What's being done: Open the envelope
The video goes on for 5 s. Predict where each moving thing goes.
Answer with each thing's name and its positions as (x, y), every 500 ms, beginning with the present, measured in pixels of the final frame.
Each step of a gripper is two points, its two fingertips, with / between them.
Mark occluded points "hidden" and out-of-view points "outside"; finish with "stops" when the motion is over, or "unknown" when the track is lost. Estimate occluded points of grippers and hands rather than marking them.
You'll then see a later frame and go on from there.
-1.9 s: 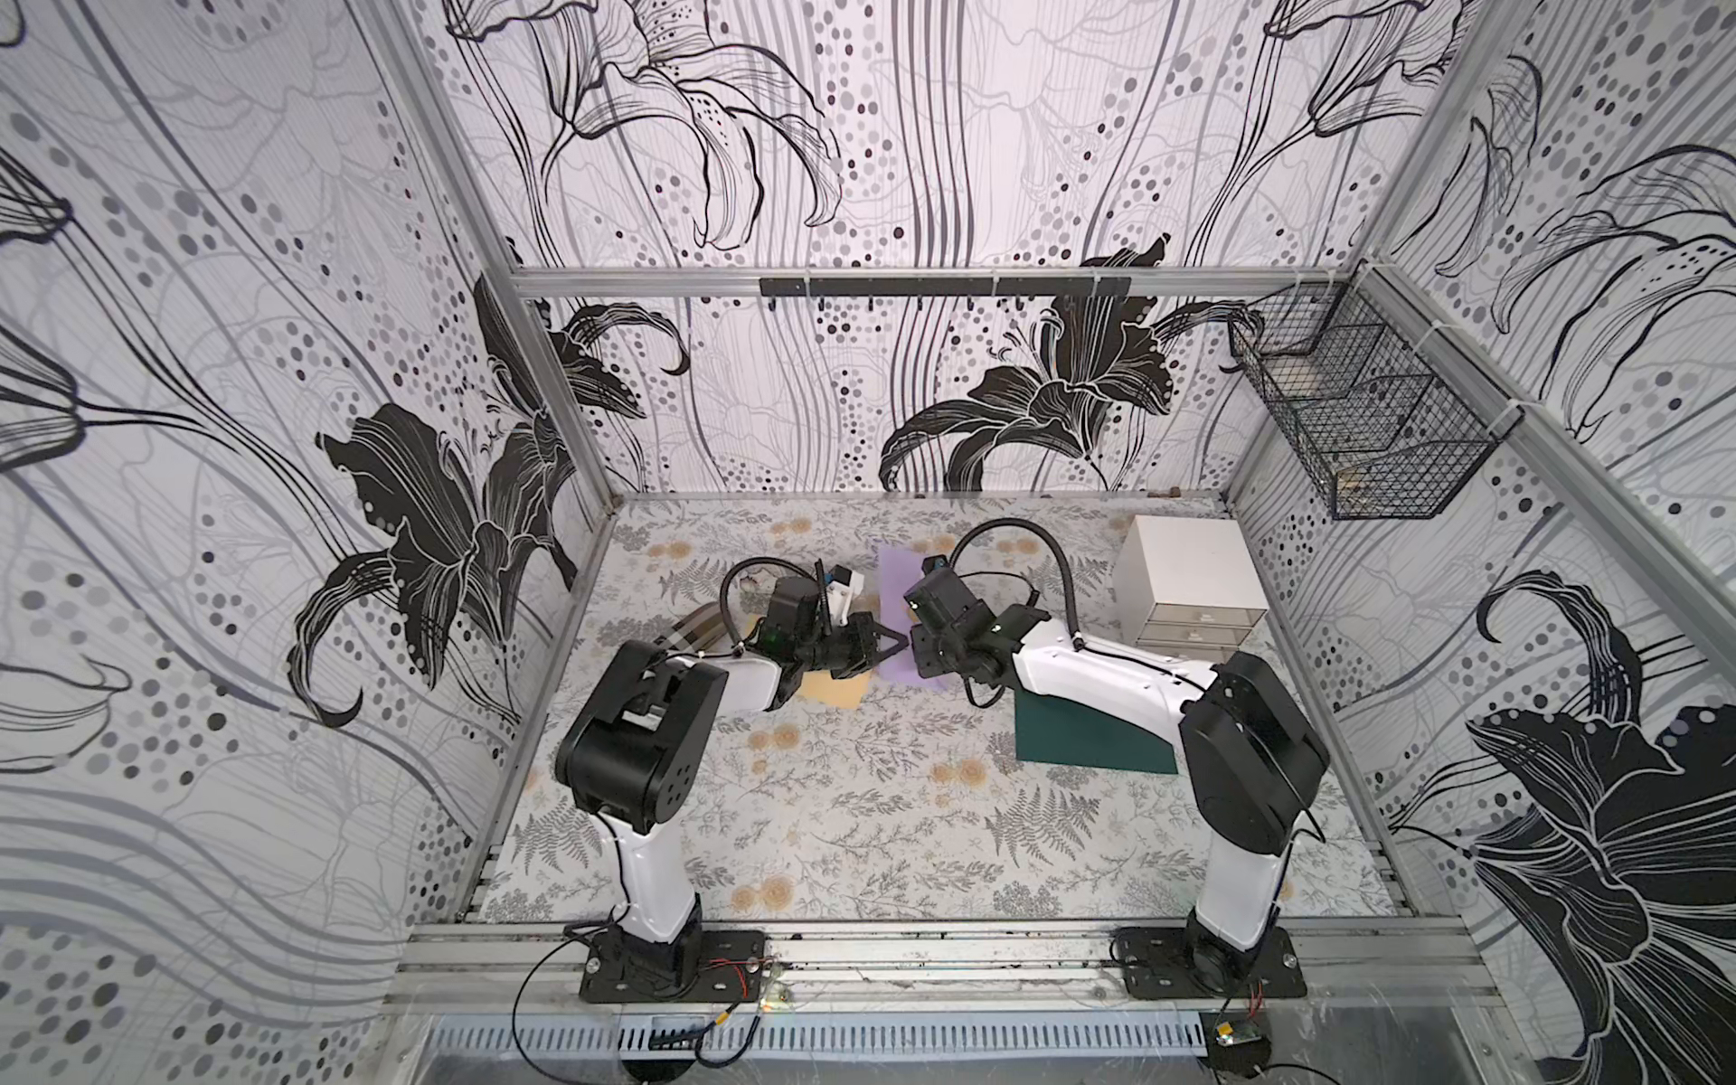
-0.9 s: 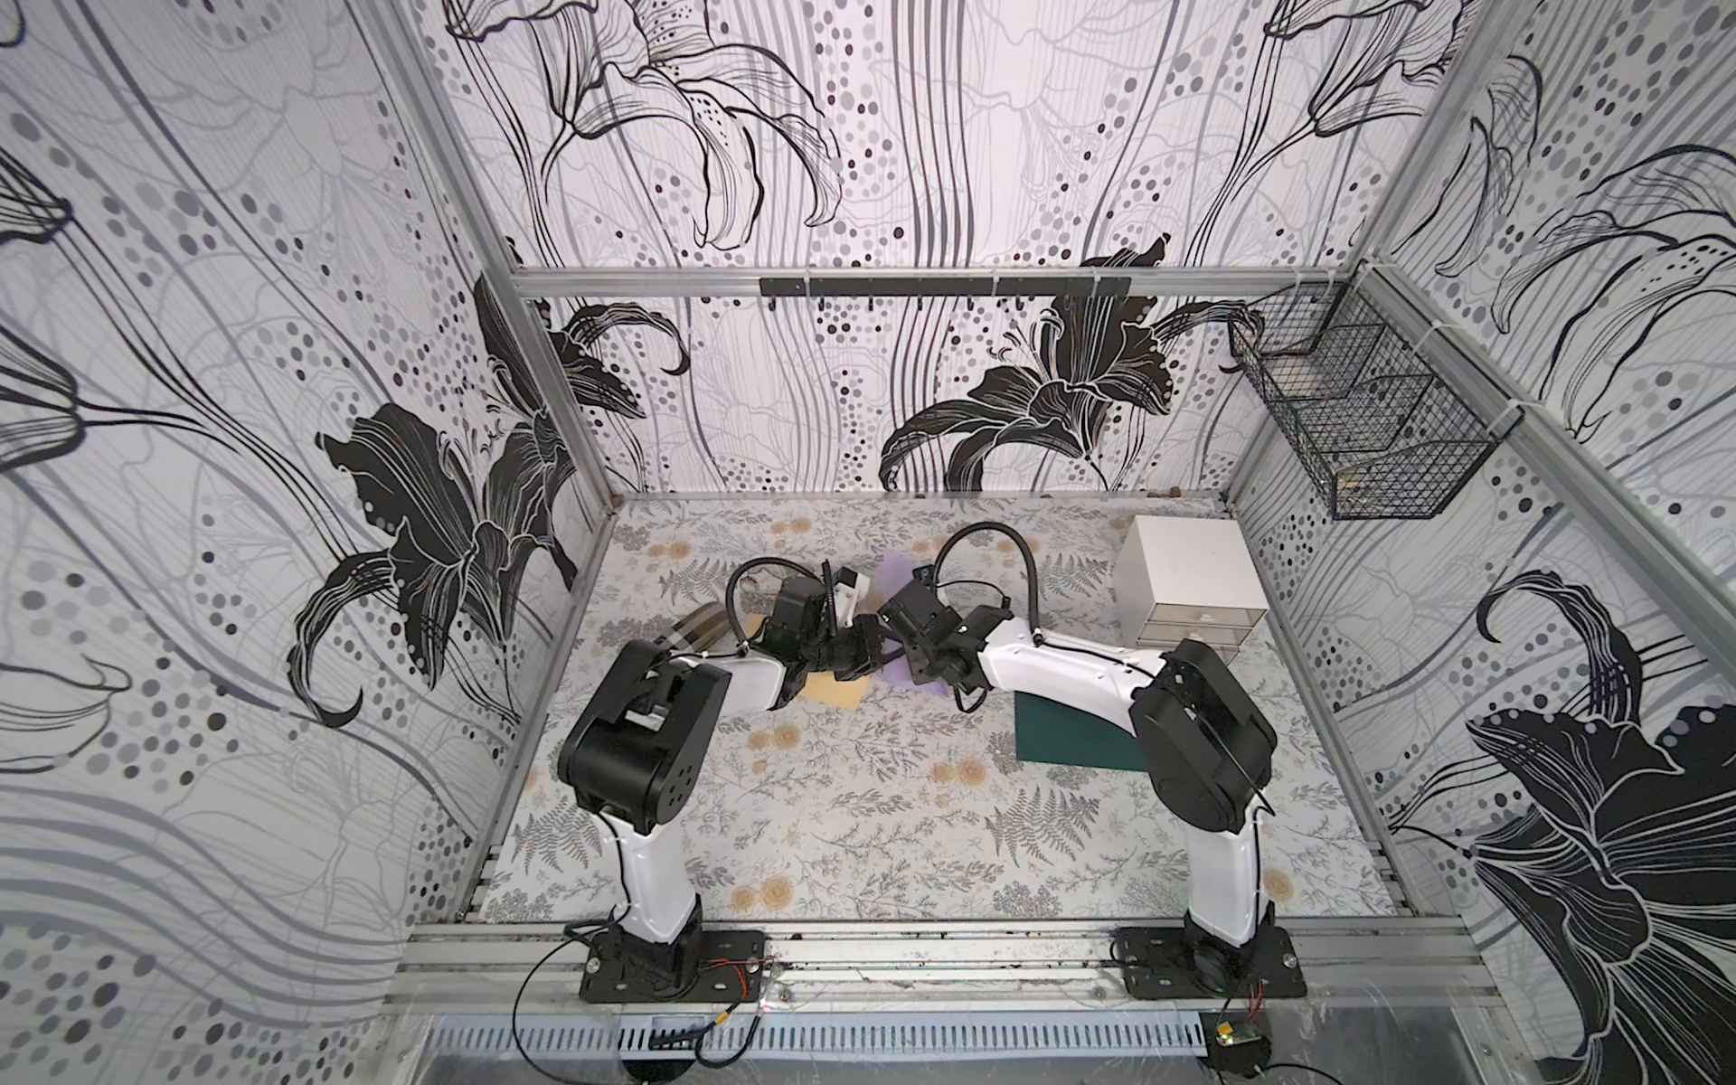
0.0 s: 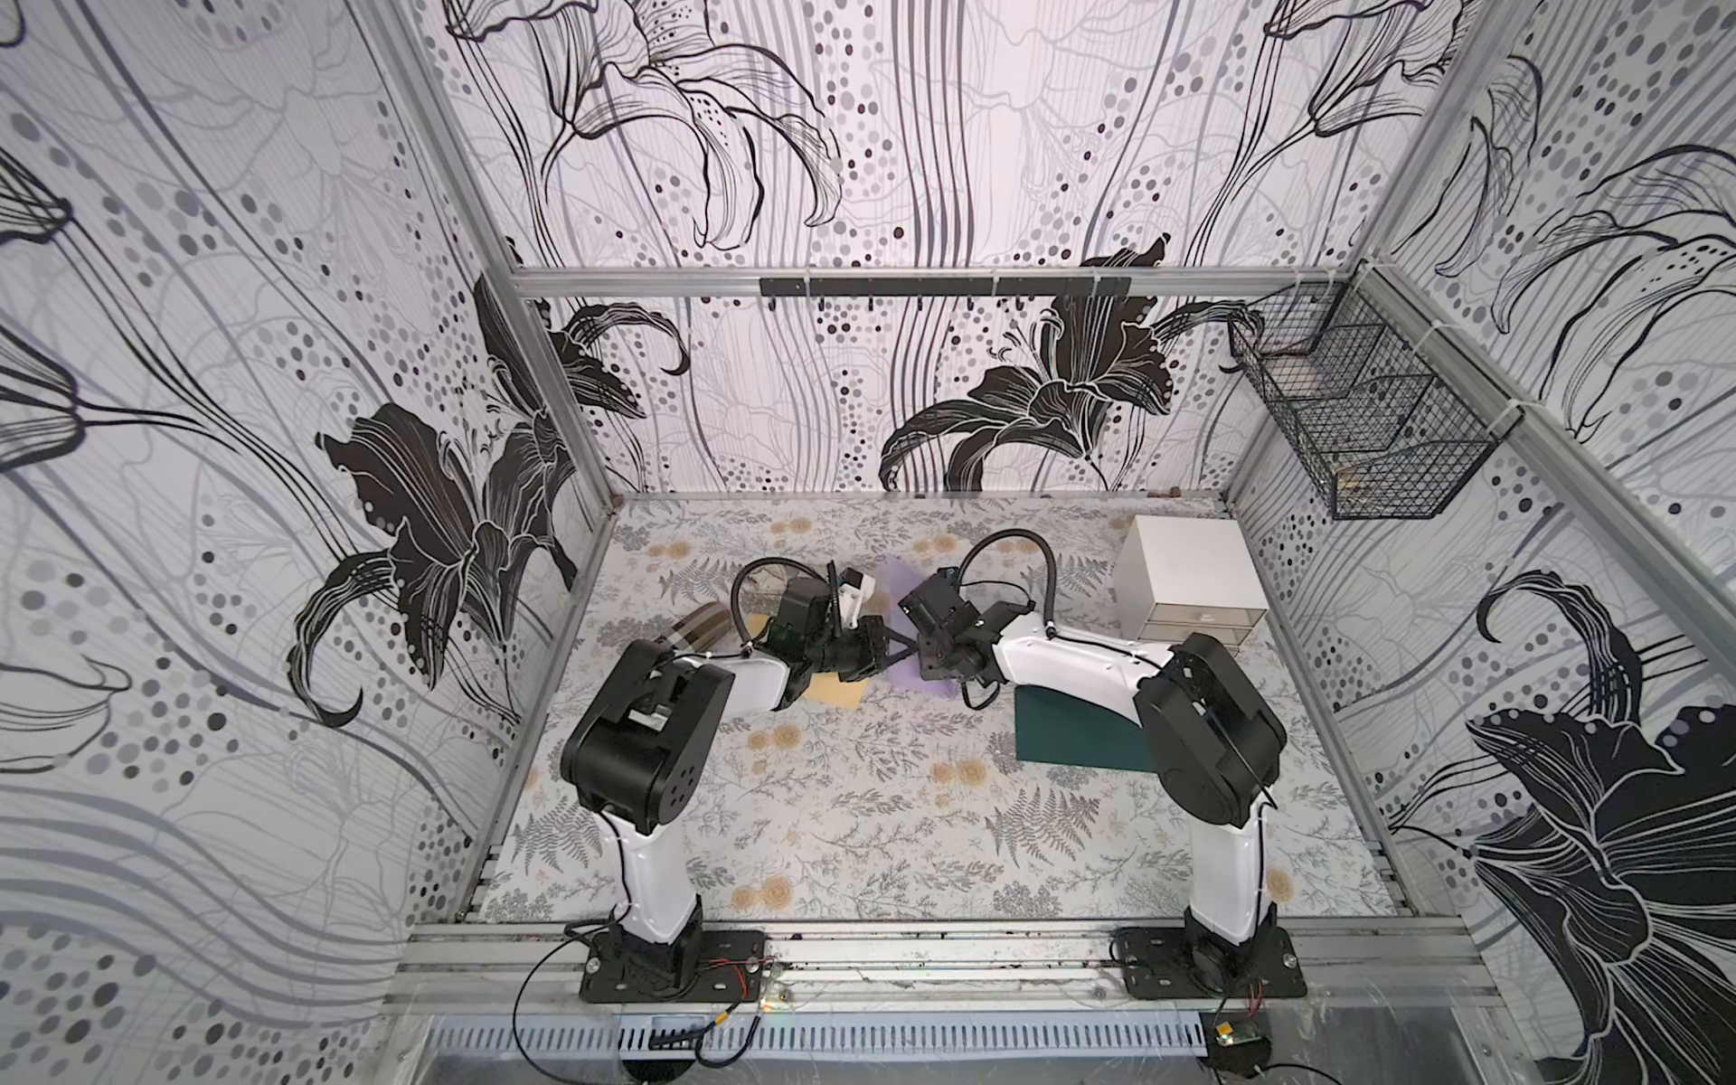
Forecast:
purple envelope: (922, 627) (929, 627) (920, 627) (933, 648) (936, 674) (933, 675) (948, 663) (956, 645) stops
robot's left gripper: (913, 645)/(914, 645) (913, 647)/(914, 647) (904, 647)/(904, 647) (926, 672)/(930, 670) (894, 689)/(924, 666) (831, 649)/(861, 629) (845, 658)/(875, 642) (851, 654)/(879, 639) stops
robot's right gripper: (941, 653)/(962, 651) (954, 653)/(974, 654) (967, 662)/(988, 666) (979, 684)/(999, 688) (958, 700)/(977, 702) (944, 718)/(964, 720) (982, 674)/(1004, 676) (968, 615)/(992, 614) (970, 625)/(997, 624) (937, 610)/(967, 615) (899, 641)/(927, 642)

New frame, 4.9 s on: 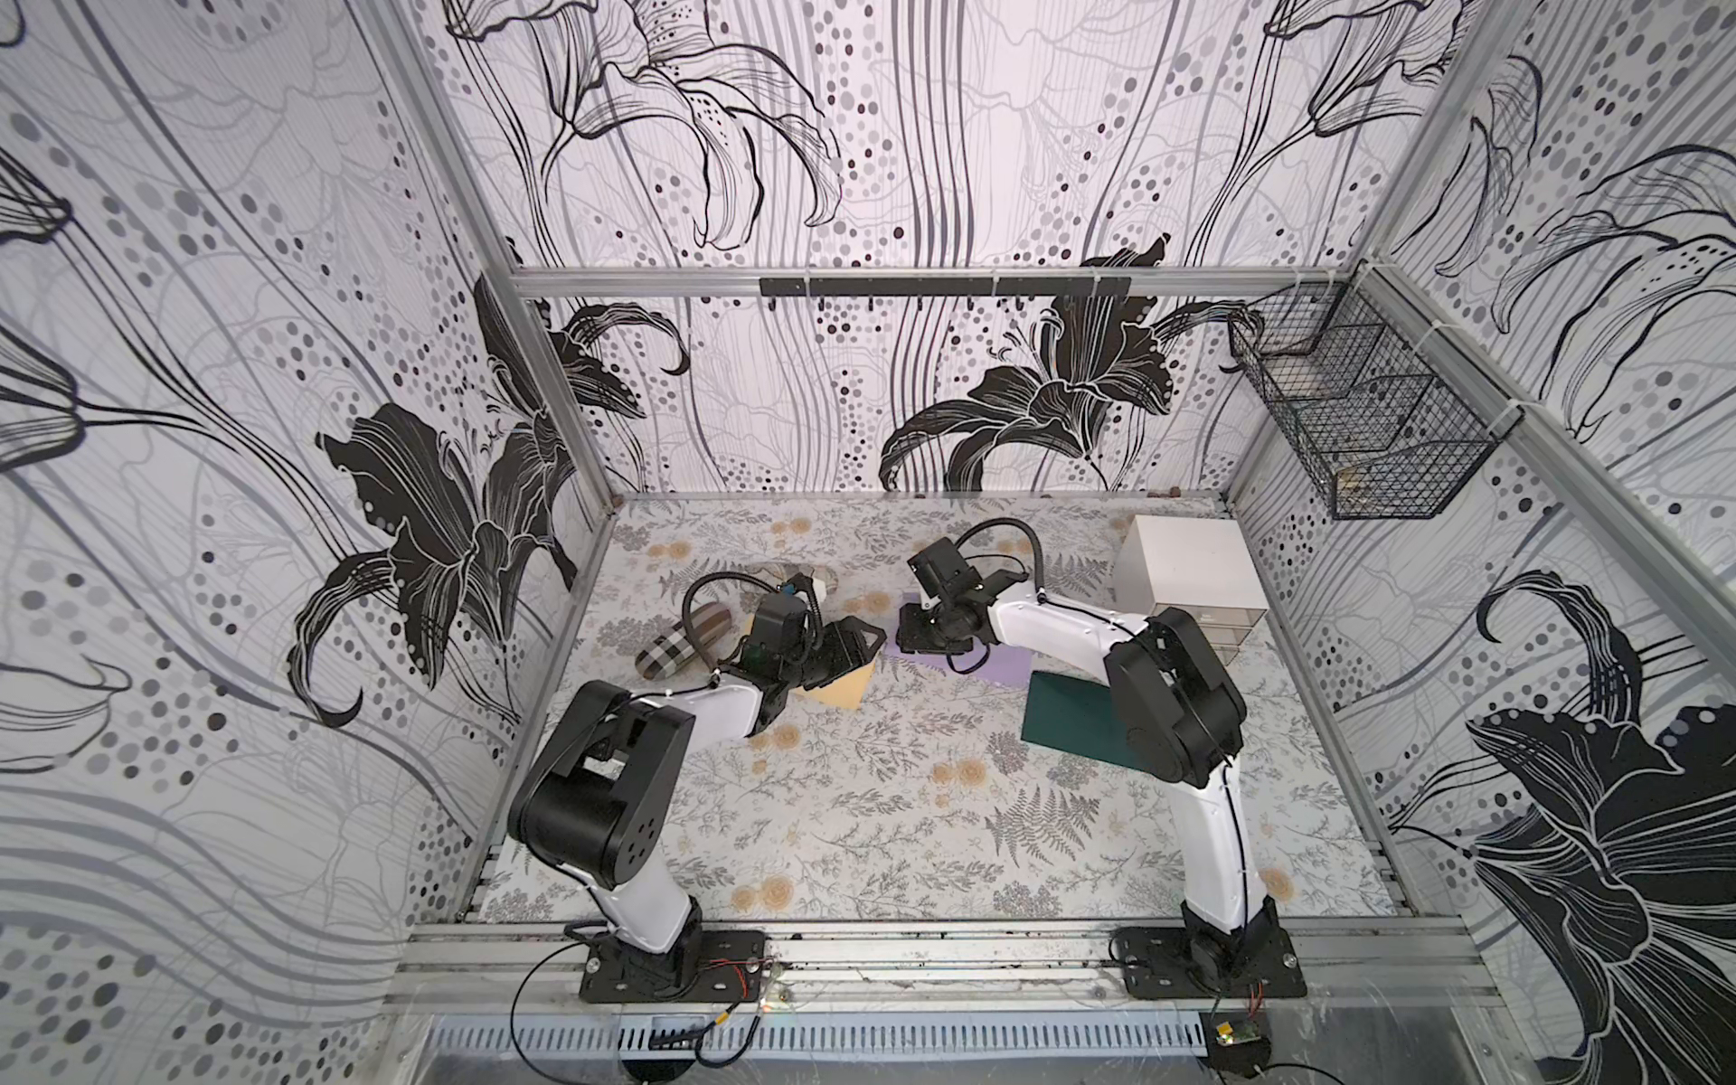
robot's left gripper: (857, 650)/(884, 636) (855, 650)/(883, 636) (854, 650)/(882, 636) (846, 644)/(876, 631) (843, 646)/(874, 632) (843, 651)/(874, 637) (843, 651)/(874, 638) (842, 651)/(873, 638) (838, 652)/(870, 639) (728, 626)/(787, 623) (661, 644)/(729, 635)
robot's right gripper: (900, 638)/(928, 639) (904, 667)/(930, 667) (891, 681)/(931, 678) (970, 625)/(1039, 621) (1117, 671)/(1192, 674) (1126, 649)/(1196, 655) (1117, 642)/(1184, 646) stops

